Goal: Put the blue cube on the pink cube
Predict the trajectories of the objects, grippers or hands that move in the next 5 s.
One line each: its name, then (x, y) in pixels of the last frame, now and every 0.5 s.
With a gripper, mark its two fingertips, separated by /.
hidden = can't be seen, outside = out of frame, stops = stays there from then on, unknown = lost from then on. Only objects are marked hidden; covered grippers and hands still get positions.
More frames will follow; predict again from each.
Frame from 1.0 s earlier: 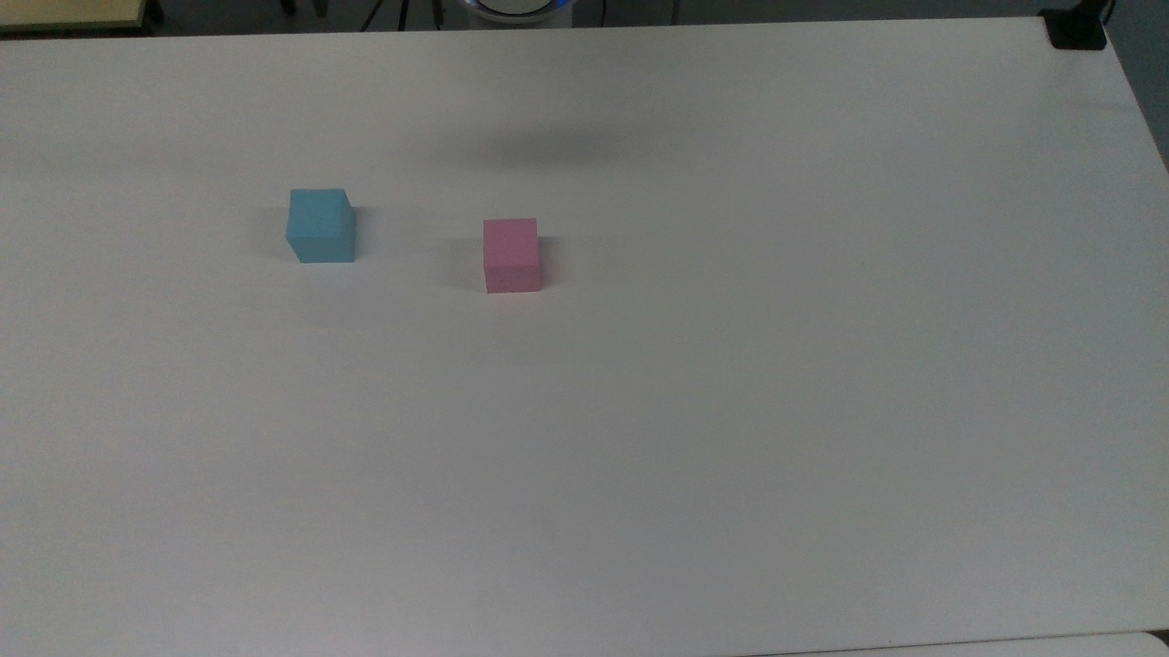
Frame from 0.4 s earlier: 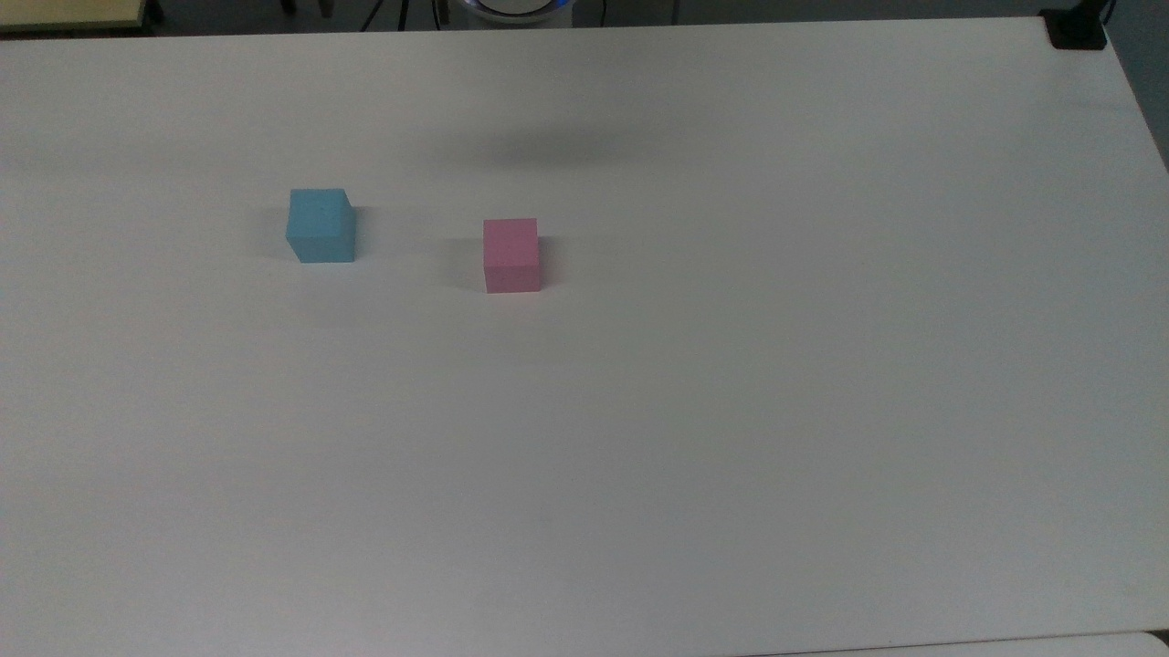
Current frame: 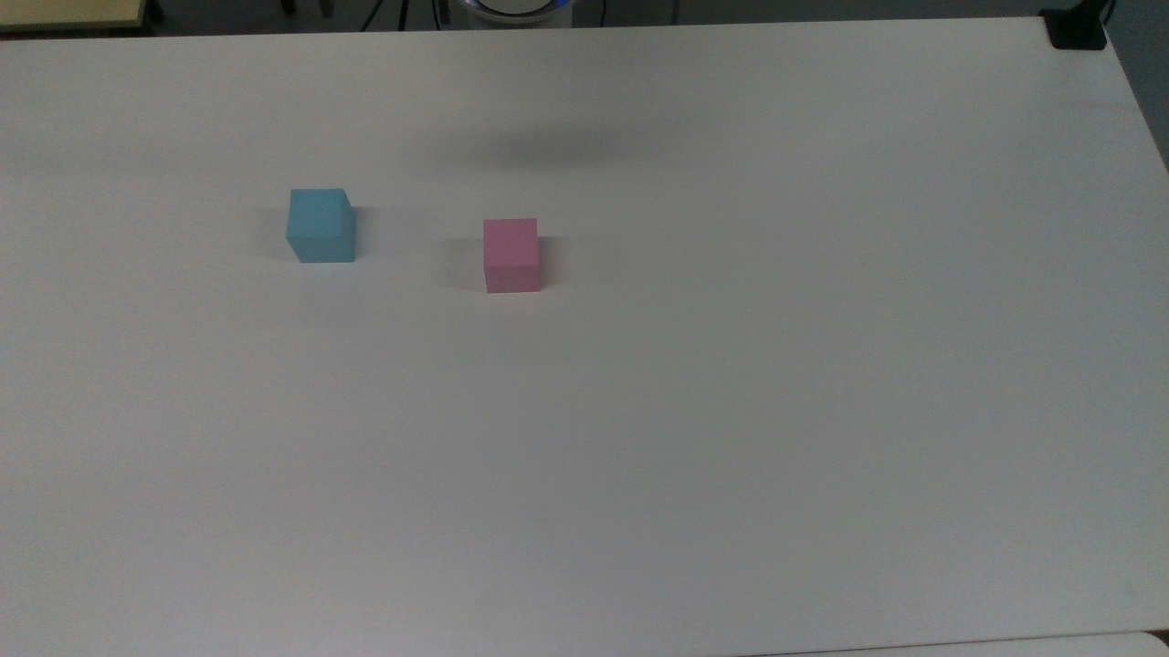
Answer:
blue cube: (321, 224) (321, 224) (321, 224) (321, 224) (321, 224) (321, 226) (371, 212) (452, 206) (502, 216) (517, 224) (517, 224)
gripper: (333, 4)/(439, 11) outside outside (225, 120)/(313, 111) (258, 213)/(340, 209) (287, 234)/(358, 230) (332, 214)/(380, 209) (435, 211)/(484, 209) (485, 218)/(537, 218) (460, 213)/(546, 217) (398, 80)/(493, 92)

